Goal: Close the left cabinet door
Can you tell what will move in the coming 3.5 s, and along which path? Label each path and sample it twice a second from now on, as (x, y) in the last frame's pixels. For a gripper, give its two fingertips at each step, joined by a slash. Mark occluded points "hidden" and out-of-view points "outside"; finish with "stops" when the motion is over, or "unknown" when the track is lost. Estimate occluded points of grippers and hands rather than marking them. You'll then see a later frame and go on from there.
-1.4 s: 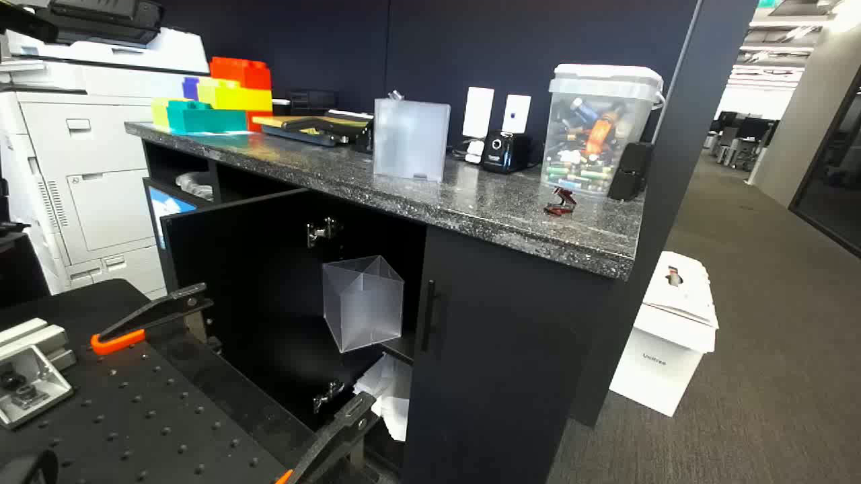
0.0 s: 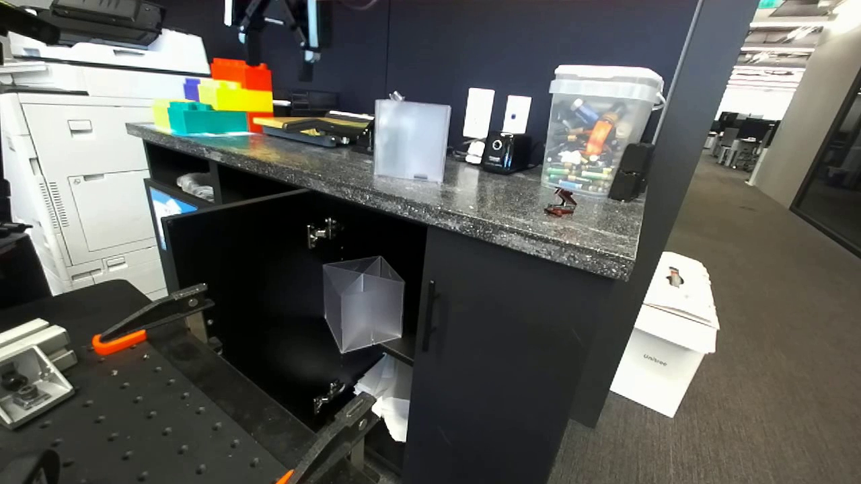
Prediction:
black cabinet door: (260, 320) (260, 320) (260, 320) (260, 320) (262, 322) (280, 333) (328, 344) (348, 340)
black robot gripper: (253, 65)/(307, 78) (192, 113)/(232, 131) (181, 156)/(215, 179) (182, 189)/(215, 204) (173, 217)/(206, 225) (202, 249)/(232, 257) (278, 279)/(306, 293) (326, 282)/(358, 292)

